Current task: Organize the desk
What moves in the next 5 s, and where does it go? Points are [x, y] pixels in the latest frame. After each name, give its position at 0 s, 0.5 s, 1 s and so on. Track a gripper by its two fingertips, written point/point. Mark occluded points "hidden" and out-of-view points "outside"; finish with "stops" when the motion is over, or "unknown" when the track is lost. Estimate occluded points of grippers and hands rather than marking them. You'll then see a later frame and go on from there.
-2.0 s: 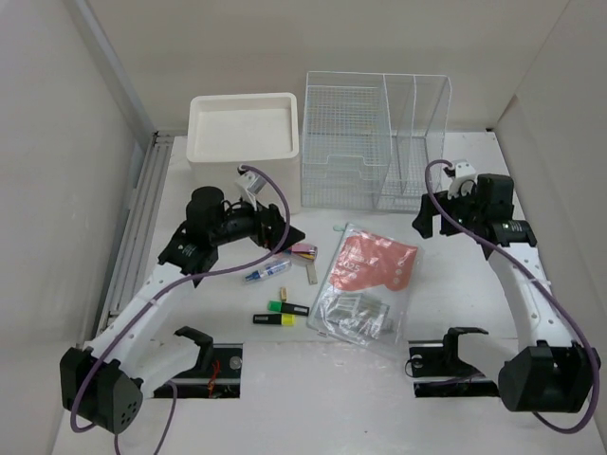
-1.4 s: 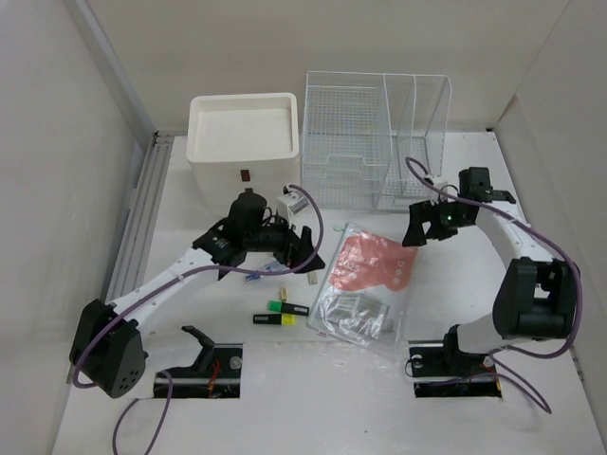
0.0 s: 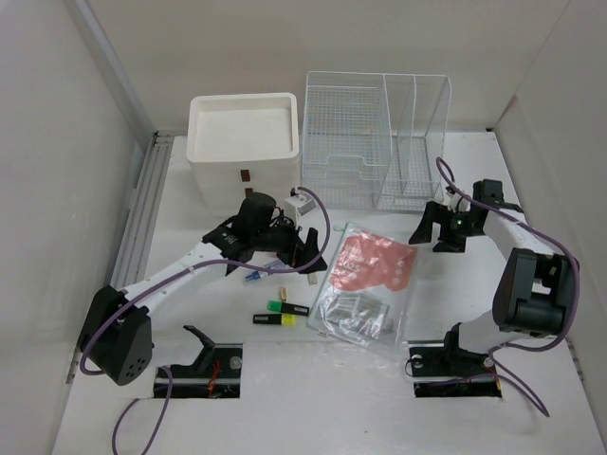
clear document pouch with red booklet: [366, 287] [365, 287] [365, 287] [364, 287] [369, 286] [374, 273] [398, 213] [419, 173] [462, 125] [474, 127] [466, 126]
robot's right gripper: [410, 241]/[431, 249] [405, 251]/[425, 261] [399, 249]/[416, 261] [406, 257]/[410, 259] [414, 257]/[414, 257] [417, 237]/[417, 237] [440, 184]/[440, 184] [488, 139]/[488, 139] [533, 92]/[533, 92] [542, 92]/[542, 92] [535, 98]/[535, 98]

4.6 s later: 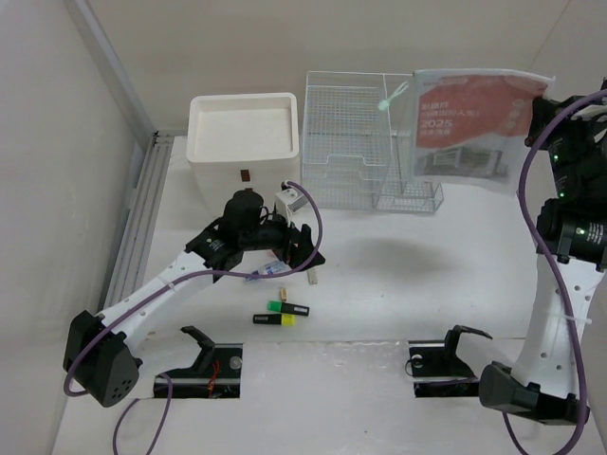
clear document pouch with red booklet: [477, 128] [463, 125] [452, 120] [443, 119] [429, 121] [416, 119] [408, 121] [406, 108] [405, 100] stops
robot's right gripper: [540, 96]/[540, 96] [528, 99]/[528, 99] [512, 102]/[512, 102] [488, 105]/[488, 105] [467, 111]/[467, 111] [439, 121]/[439, 121] [417, 120]/[417, 120] [419, 107]/[419, 107] [416, 103]/[416, 103] [421, 103]/[421, 103] [424, 100]/[424, 100]

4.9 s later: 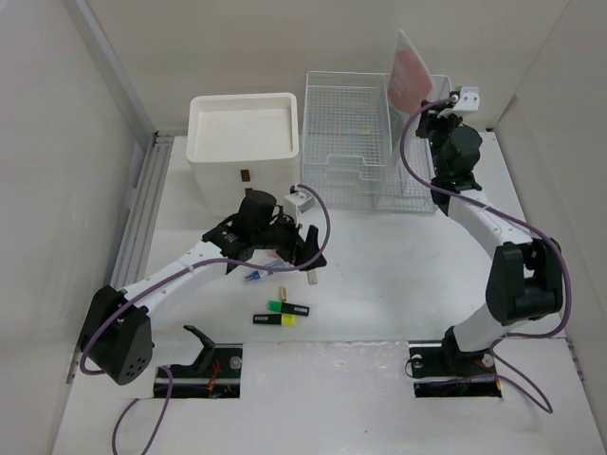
clear document pouch with red booklet: [408, 99] [408, 101] [407, 105] [407, 120] stops
robot's left gripper: [307, 246]/[326, 262] [307, 246]/[326, 262] [307, 247]/[326, 263] [307, 247]/[326, 263] [302, 234]/[322, 251] [254, 190]/[288, 202] [230, 211]/[260, 212] [223, 201]/[247, 198] [226, 191]/[249, 188] [227, 189]/[248, 186] [229, 183]/[247, 181]
robot's right gripper: [423, 100]/[423, 100] [423, 101]/[423, 101] [425, 102]/[425, 102] [402, 120]/[428, 117] [416, 120]/[452, 109] [365, 201]/[378, 186] [365, 217]/[374, 206] [368, 215]/[378, 203] [371, 213]/[382, 201] stops

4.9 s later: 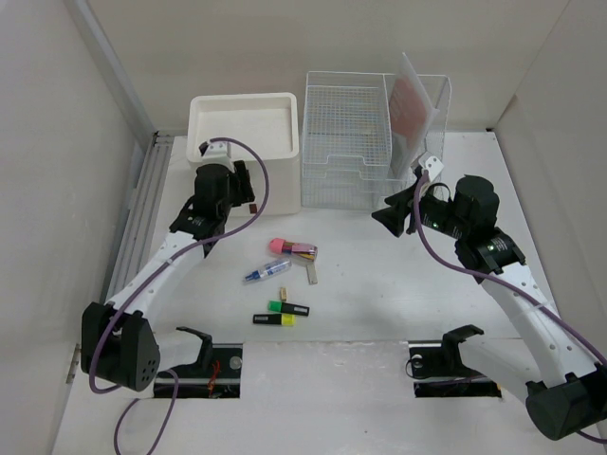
robot's left gripper: [229, 185]/[247, 182] [232, 182]/[250, 180] [238, 179]/[254, 177] [240, 179]/[250, 178] [243, 178]/[247, 178] [240, 180]/[244, 179] [238, 187]/[240, 187] [235, 188]/[253, 187] [236, 180]/[253, 180] [238, 178]/[250, 178] [243, 178]/[245, 178]

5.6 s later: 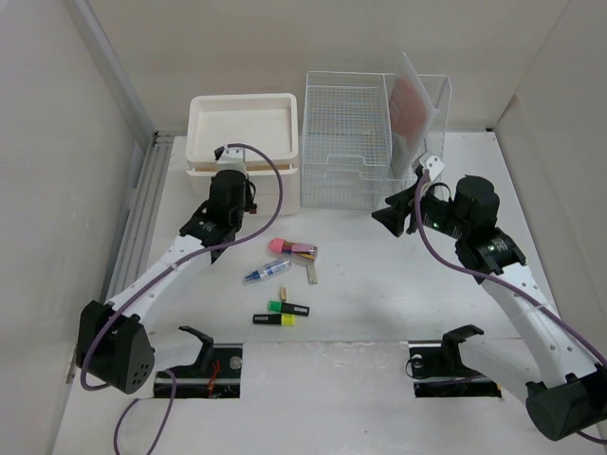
cream drawer with brown handle: [244, 155] [243, 163] [243, 169] stops
pink-capped tube of pens: [293, 249] [293, 249] [293, 249] [293, 249] [293, 249] [293, 249] [293, 249] [293, 249] [293, 245] [292, 236] [285, 216]
robot's left gripper: [241, 187]/[243, 187] [242, 196]/[243, 196] [242, 202]/[244, 202] [230, 214]/[254, 214] [211, 205]/[248, 206] [192, 208]/[231, 207] [182, 210]/[221, 209] stops
robot's right gripper: [371, 212]/[383, 200] [371, 212]/[383, 200] [371, 212]/[383, 200] [371, 212]/[383, 200] [332, 245]/[341, 223] [307, 251]/[316, 228] [298, 261]/[305, 238] [303, 264]/[309, 246] [303, 262]/[308, 248] [304, 246]/[309, 229] [306, 243]/[309, 224]

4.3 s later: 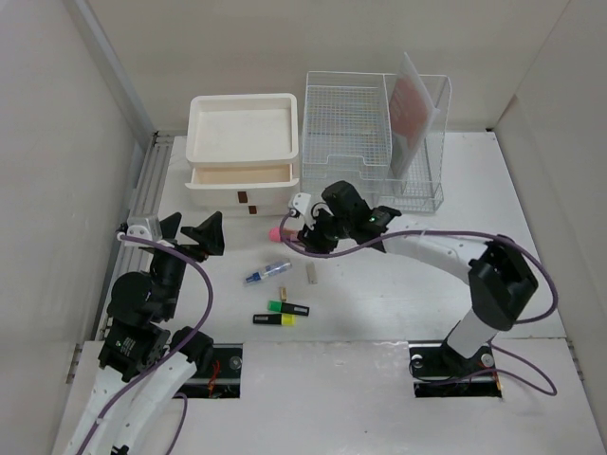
pink-capped tube of pens: [294, 238] [288, 227] [281, 198] [275, 178] [270, 166] [263, 168] [259, 173] [264, 176] [254, 180] stops
robot's right gripper: [305, 250]/[310, 234] [308, 248]/[310, 230] [297, 209]/[302, 189] [286, 188]/[293, 170] [284, 179]/[290, 160] [276, 183]/[278, 163] [273, 185]/[274, 165] [273, 187]/[275, 161] [275, 182]/[278, 160] [267, 216]/[267, 216] [267, 214]/[267, 214]

